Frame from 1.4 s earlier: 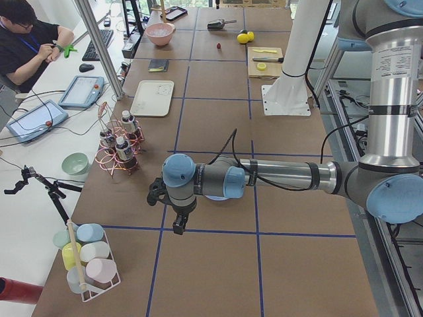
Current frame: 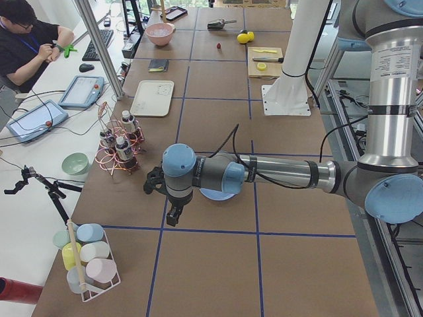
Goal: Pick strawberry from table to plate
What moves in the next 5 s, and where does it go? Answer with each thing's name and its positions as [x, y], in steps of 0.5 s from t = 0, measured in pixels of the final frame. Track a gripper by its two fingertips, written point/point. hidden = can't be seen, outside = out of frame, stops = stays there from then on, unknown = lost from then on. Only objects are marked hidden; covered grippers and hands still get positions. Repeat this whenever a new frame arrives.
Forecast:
blue plate: [219, 182] [219, 182] [219, 182] [219, 182] [219, 182] [219, 182] [219, 174] [217, 145] [215, 115] [215, 101] [218, 99]
left gripper: [171, 225]/[175, 219] [180, 218]/[184, 212] [189, 212]/[193, 206] [197, 207]/[200, 202] [202, 208]/[205, 203] [207, 208]/[209, 203] [210, 200]/[212, 196] [209, 169]/[210, 165] [207, 137]/[209, 133] [209, 121]/[210, 117] [213, 116]/[214, 112]

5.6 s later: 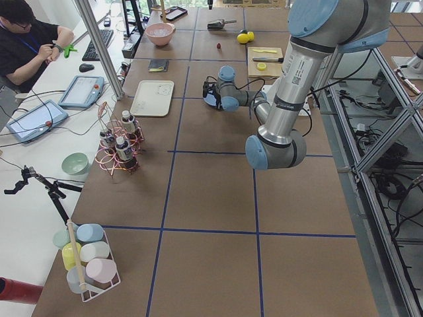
left gripper: [217, 110]/[218, 106] [215, 111]/[216, 107] [201, 118]/[202, 114] [177, 156]/[180, 151] [159, 209]/[162, 202] [178, 239]/[180, 232] stops
right gripper: [210, 9]/[210, 7] [210, 9]/[210, 7] [209, 7]/[209, 5] [208, 5]/[208, 3] [207, 5]/[207, 3] [208, 11]/[208, 9] [212, 28]/[212, 25] [214, 37]/[215, 34] [216, 42]/[217, 39] [218, 47]/[219, 44] [219, 49]/[219, 46]

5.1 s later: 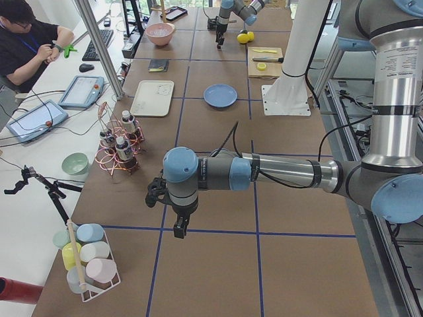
red strawberry: [219, 46] [218, 46] [216, 47] [216, 62] [217, 78] [217, 94] stops
right gripper: [219, 49]/[219, 46] [218, 48]/[218, 46] [216, 49]/[216, 47] [216, 64]/[217, 61] [216, 80]/[217, 77] [216, 96]/[217, 93] [217, 98]/[218, 95] [218, 98]/[219, 95] [217, 99]/[218, 95] [199, 82]/[200, 78] [199, 54]/[199, 51]

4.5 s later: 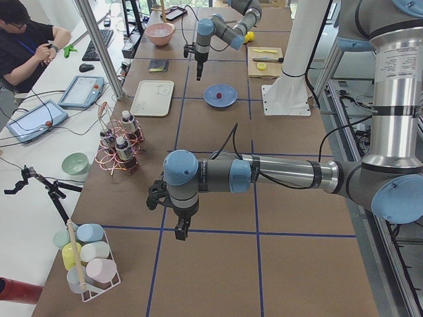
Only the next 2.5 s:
right gripper: [198, 81]/[199, 77] [199, 52]/[199, 49] [199, 24]/[200, 21] [205, 10]/[205, 8] [209, 6]/[209, 4] [207, 4]/[207, 2]

